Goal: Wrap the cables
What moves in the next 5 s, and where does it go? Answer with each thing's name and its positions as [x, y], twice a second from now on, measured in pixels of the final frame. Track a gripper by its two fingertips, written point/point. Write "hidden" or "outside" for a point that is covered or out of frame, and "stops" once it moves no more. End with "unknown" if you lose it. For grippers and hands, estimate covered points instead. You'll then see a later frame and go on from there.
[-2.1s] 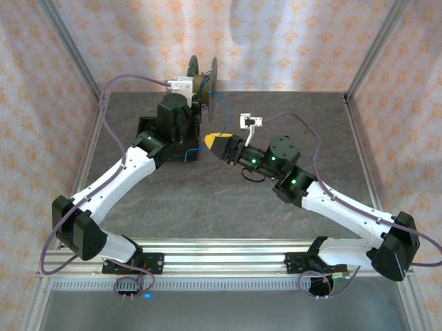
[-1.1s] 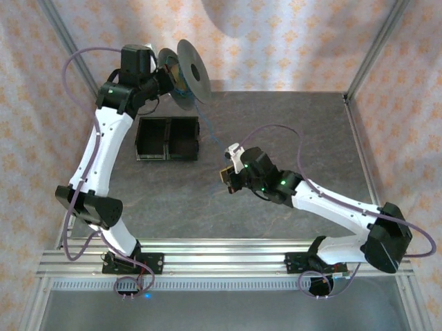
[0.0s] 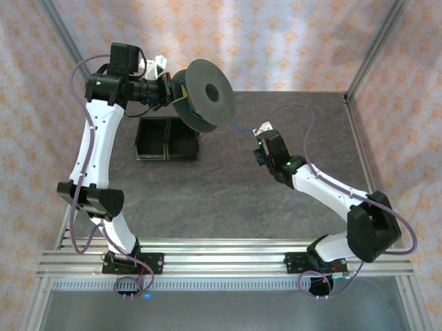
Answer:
grey cable spool: [203, 96] [214, 110] [223, 125] [231, 140] [229, 141] [226, 123] [226, 102] [225, 81] stops
blue cable: [218, 119] [224, 126] [231, 132] [238, 139] [219, 150] [218, 138] [223, 119] [227, 100] stops
robot's left gripper: [183, 94]/[184, 94] [197, 101]/[198, 100] [212, 119]/[212, 120] [223, 132]/[223, 132] [220, 130]/[221, 130] [217, 113]/[217, 113] [210, 90]/[210, 90] stops
robot's right gripper: [268, 144]/[268, 144] [270, 141]/[270, 141] [276, 138]/[276, 138] [277, 129]/[277, 129] [274, 133]/[280, 131] [268, 132]/[278, 132] [255, 146]/[259, 154] [233, 143]/[232, 153] [228, 140]/[227, 150] [227, 141]/[226, 150] [228, 148]/[228, 148]

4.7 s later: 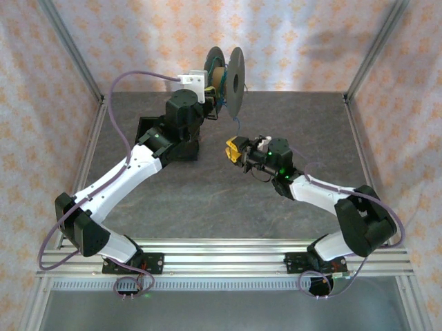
grey cable spool: [224, 81] [224, 83] [227, 101] [237, 130] [232, 131] [227, 132] [220, 128] [215, 130] [220, 131] [225, 133] [226, 132]
blue cable: [227, 100] [227, 105] [232, 116] [242, 129] [236, 130] [229, 131] [221, 131] [219, 136] [220, 135] [224, 136] [225, 134]
robot's left gripper: [209, 88]/[210, 88] [209, 89]/[209, 89] [209, 100]/[210, 100] [221, 124]/[221, 125] [223, 134]/[224, 135] [221, 122]/[222, 122] [212, 116]/[213, 116] [204, 123]/[205, 123] [206, 127]/[207, 126] stops
robot's right gripper: [228, 142]/[227, 148] [231, 155]/[231, 155] [267, 146]/[267, 146] [281, 124]/[281, 124] [281, 111]/[281, 111] [248, 111]/[248, 111] [237, 133]/[237, 133] [222, 157]/[222, 157] [219, 156]/[219, 156] [229, 156]/[229, 156] [231, 152]/[231, 152]

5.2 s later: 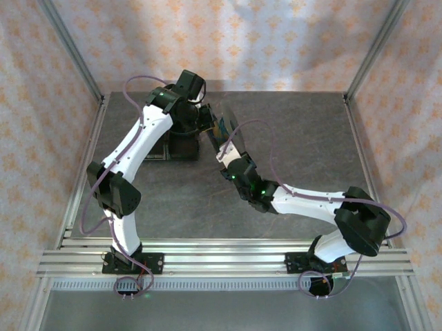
grey cable spool: [225, 130] [224, 131] [221, 131] [222, 121] [215, 131] [209, 140] [203, 149] [218, 143] [234, 136] [238, 139] [237, 144]
blue cable: [224, 132] [223, 133] [221, 132] [220, 125] [213, 134] [205, 144] [198, 154] [215, 147] [233, 139] [238, 141] [237, 146]
robot's left gripper: [210, 126]/[210, 126] [209, 127]/[209, 126] [207, 126]/[207, 126] [207, 120]/[207, 120] [207, 115]/[208, 114] [204, 118]/[204, 118] [186, 150]/[186, 150] [195, 136]/[196, 136] [226, 125]/[227, 125] [243, 141]/[243, 141] [244, 143]/[245, 150]
robot's right gripper: [231, 152]/[231, 152] [230, 153]/[230, 153] [227, 153]/[227, 153] [229, 160]/[233, 157] [231, 164]/[237, 159] [232, 161]/[258, 149] [248, 174]/[266, 170] [253, 157]/[274, 159] [280, 151]/[299, 164] [292, 163]/[311, 178] [297, 172]/[317, 188]

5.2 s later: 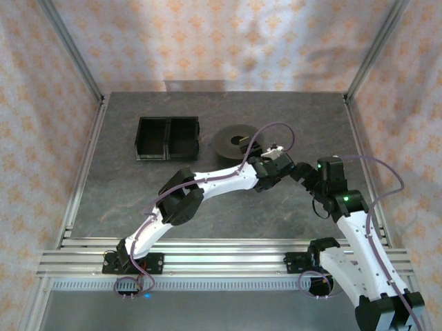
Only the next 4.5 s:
grey cable spool: [237, 146] [243, 157] stops
blue cable: [237, 148] [244, 159] stops
robot's left gripper: [243, 141]/[246, 153] [236, 149]/[252, 170] [194, 146]/[220, 160] [137, 162]/[167, 162] [114, 166]/[142, 159] [116, 167]/[141, 160] [121, 159]/[146, 152] [125, 161]/[150, 155] [120, 151]/[145, 145] [123, 154]/[147, 149]
robot's right gripper: [297, 171]/[317, 187] [296, 166]/[315, 181] [299, 161]/[320, 174] [305, 165]/[327, 175] [308, 159]/[332, 170] [306, 159]/[329, 168] [300, 155]/[323, 161] [295, 157]/[319, 161] [300, 149]/[323, 154] [299, 150]/[323, 155]

